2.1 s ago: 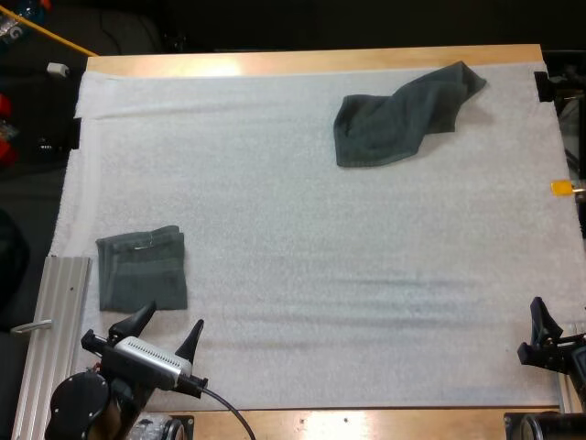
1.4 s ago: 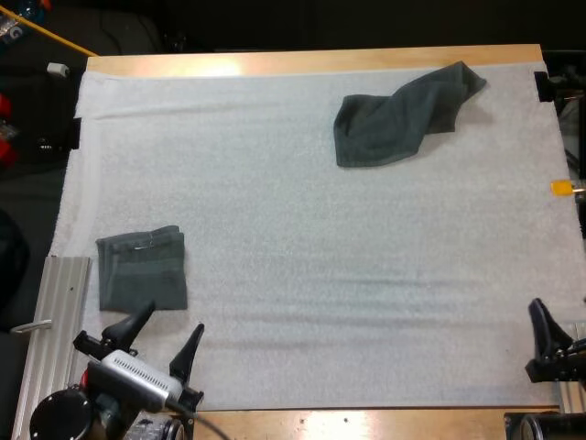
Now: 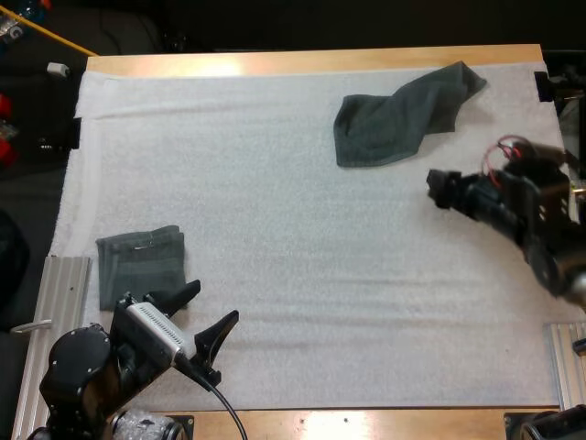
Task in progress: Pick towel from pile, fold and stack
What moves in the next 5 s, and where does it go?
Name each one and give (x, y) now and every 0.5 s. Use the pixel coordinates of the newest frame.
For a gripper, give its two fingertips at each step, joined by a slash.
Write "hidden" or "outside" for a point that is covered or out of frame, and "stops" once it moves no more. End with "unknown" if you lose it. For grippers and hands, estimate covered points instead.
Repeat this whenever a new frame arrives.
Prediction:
dark gray towel: (403, 117) (403, 117) (403, 117) (403, 117) (407, 126) (409, 162) (399, 240) (387, 290) (367, 271) (346, 252) (334, 241)
robot's left gripper: (200, 292)/(234, 316) (200, 292)/(234, 316) (200, 292)/(234, 316) (200, 292)/(234, 316) (200, 292)/(234, 316) (200, 292)/(234, 316) (216, 336)/(244, 358) stops
robot's right gripper: (434, 177)/(477, 169) (417, 131)/(458, 127) (411, 131)/(448, 128) (409, 130)/(423, 130) (415, 114)/(416, 114) (419, 117)/(419, 116) (417, 196)/(417, 196) (383, 262)/(383, 261) (346, 195)/(347, 195) (335, 164)/(373, 136) (368, 227)/(400, 201)

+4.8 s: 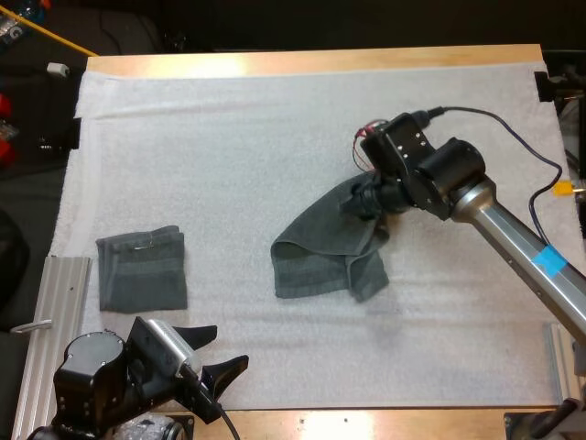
dark gray towel: (334, 241) (334, 241) (334, 241) (334, 241) (335, 240) (342, 242) (356, 244) stops
robot's left gripper: (216, 338)/(244, 360) (216, 338)/(244, 360) (216, 338)/(244, 360) (216, 338)/(244, 360) (216, 338)/(244, 360) (216, 338)/(244, 360) (216, 338)/(244, 360) (216, 338)/(244, 360) (216, 338)/(244, 360) (210, 351)/(239, 368) (210, 352)/(239, 368)
robot's right gripper: (366, 202)/(399, 177) (346, 279)/(373, 249) (344, 283)/(362, 263) (352, 288)/(369, 268) (373, 269)/(373, 269) (408, 242)/(408, 242) (429, 240)/(451, 222) (448, 280)/(482, 262) (446, 263)/(481, 256) (435, 267)/(468, 263) (444, 263)/(449, 263)

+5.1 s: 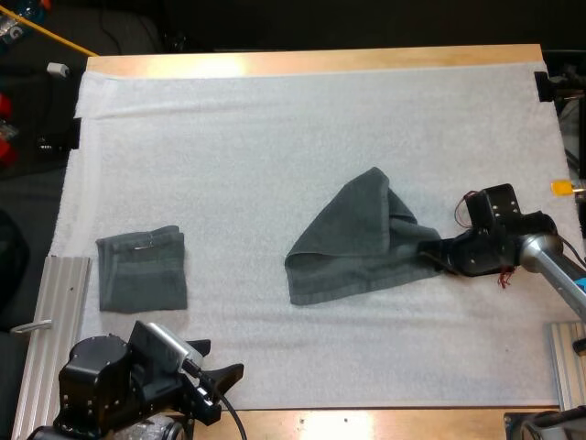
dark gray towel: (359, 245) (363, 247) (371, 252) (379, 258) (379, 257) (379, 257) (377, 258) (375, 246) (378, 262) (369, 293) (359, 324)
robot's left gripper: (210, 352)/(240, 368) (231, 316)/(259, 327) (282, 304)/(310, 312) (295, 294)/(324, 295) (304, 294)/(326, 294) (306, 300)/(327, 298) (312, 303)/(314, 303) (314, 256)/(316, 256) (292, 255)/(294, 255) (276, 300)/(278, 301) (255, 329)/(257, 330)
robot's right gripper: (445, 265)/(447, 265) (456, 278)/(457, 278) (460, 297)/(462, 297) (461, 308)/(463, 307) (461, 296)/(463, 296) (457, 297)/(459, 297) (447, 292)/(448, 292) (455, 224)/(456, 223) (474, 239)/(476, 239) (455, 296)/(457, 295) (463, 332)/(465, 331)

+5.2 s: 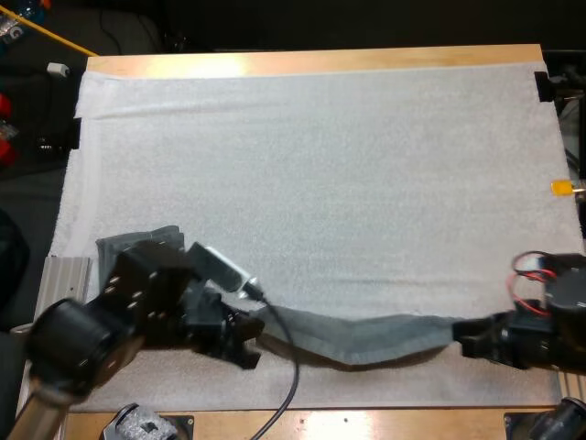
dark gray towel: (355, 336) (341, 307) (339, 283) (338, 283) (338, 283) (338, 283) (338, 283) (338, 283) (338, 283) (339, 275) (341, 267)
robot's left gripper: (259, 322)/(261, 323) (278, 240)/(280, 240) (278, 207)/(280, 207) (269, 193)/(299, 190) (256, 193)/(285, 194) (230, 243)/(261, 248) (224, 258)/(255, 264) (223, 262)/(254, 268) stops
robot's right gripper: (453, 324)/(455, 323) (405, 238)/(407, 237) (416, 203)/(417, 203) (393, 179)/(424, 186) (410, 194)/(446, 188) (417, 244)/(421, 242) (399, 265)/(399, 265) (382, 265)/(382, 265) (377, 271)/(377, 271) (381, 248)/(381, 248) (387, 176)/(387, 176)

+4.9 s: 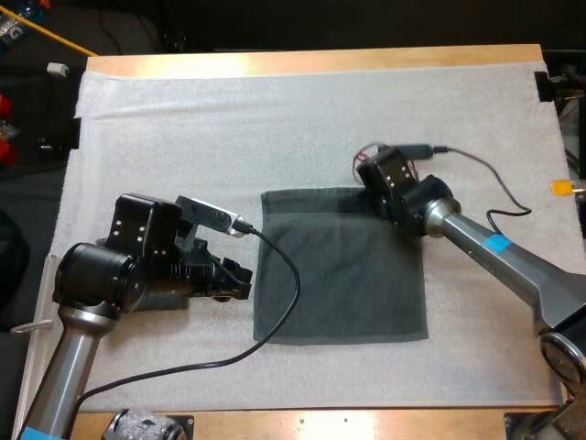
robot's left gripper: (222, 262)/(254, 268) (222, 262)/(254, 269) (212, 274)/(244, 282) (192, 315)/(225, 325) (193, 346)/(225, 353) (206, 350)/(236, 356) (206, 349)/(236, 356) (206, 349)/(236, 356) (210, 335)/(240, 342) (240, 332)/(266, 333) (251, 326)/(277, 323)
robot's right gripper: (385, 188)/(385, 188) (386, 177)/(419, 165) (426, 205)/(473, 187) (470, 282)/(522, 270) (458, 342)/(502, 333) (414, 334)/(451, 332) (398, 326)/(434, 330) (406, 326)/(424, 328) (419, 328)/(419, 328) (435, 333)/(435, 333) (435, 333)/(436, 333)

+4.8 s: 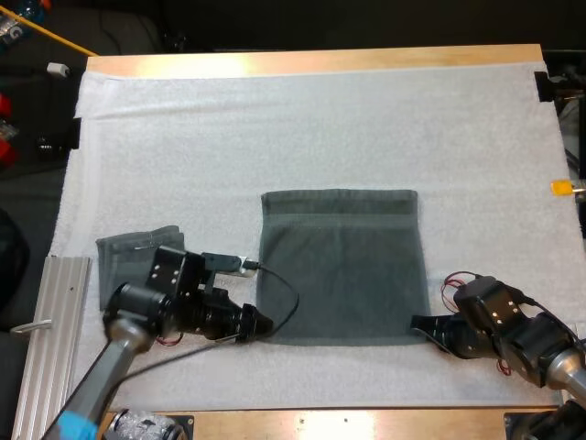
dark gray towel: (342, 269) (342, 269) (342, 269) (342, 269) (339, 279) (337, 267) (338, 252) (339, 245) stops
robot's left gripper: (250, 321)/(275, 319) (255, 323)/(280, 319) (262, 330)/(286, 325) (273, 332)/(275, 332) (264, 349)/(264, 349) (291, 299)/(291, 299) (289, 251)/(289, 251) (280, 232)/(281, 232) (277, 228)/(278, 227) (282, 217)/(294, 203) (263, 235)/(281, 227)
robot's right gripper: (435, 333)/(436, 333) (435, 333)/(436, 333) (436, 333)/(436, 333) (434, 334)/(435, 334) (431, 337)/(431, 337) (409, 279)/(410, 279) (413, 241)/(414, 241) (421, 226)/(422, 226) (419, 212)/(426, 218) (396, 199)/(420, 205) (426, 248)/(460, 243)

